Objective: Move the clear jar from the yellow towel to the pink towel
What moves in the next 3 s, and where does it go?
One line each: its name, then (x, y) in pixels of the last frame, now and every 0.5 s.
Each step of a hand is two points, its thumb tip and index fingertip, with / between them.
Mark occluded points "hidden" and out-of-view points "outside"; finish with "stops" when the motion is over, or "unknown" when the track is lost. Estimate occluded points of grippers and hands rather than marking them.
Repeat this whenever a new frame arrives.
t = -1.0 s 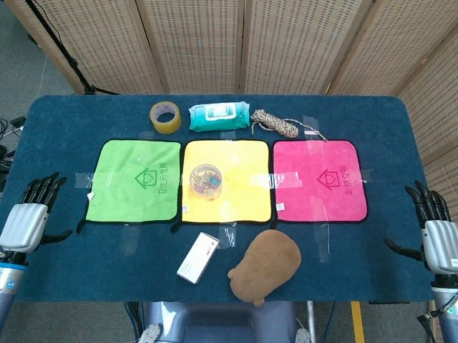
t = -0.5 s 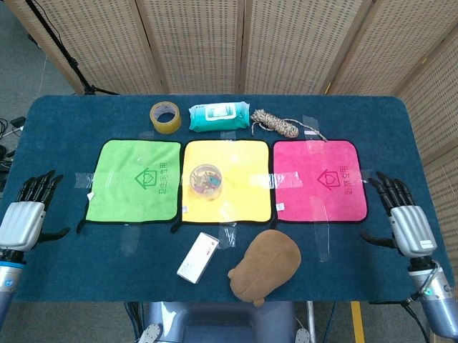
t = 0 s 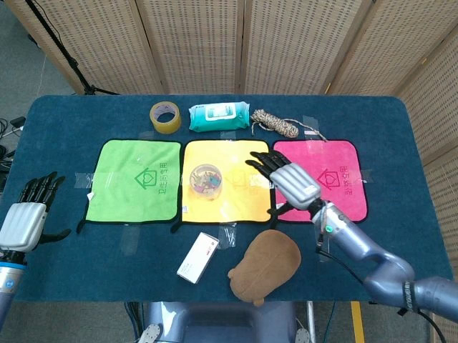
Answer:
clear jar of colorful clips: (205, 182) (205, 182) (205, 182) hidden hidden (292, 175) (308, 174)
left robot hand: (70, 230)/(64, 177) (79, 229)/(75, 180) (80, 228)/(75, 179) (81, 229)/(78, 179) (82, 232)/(83, 182) (86, 236)/(89, 185) (88, 237)/(92, 186)
right robot hand: (268, 212)/(245, 161) (209, 213)/(180, 172) (213, 212)/(185, 176) (227, 206)/(201, 177) (265, 199)/(243, 171) (296, 194)/(277, 164) (306, 191)/(290, 161)

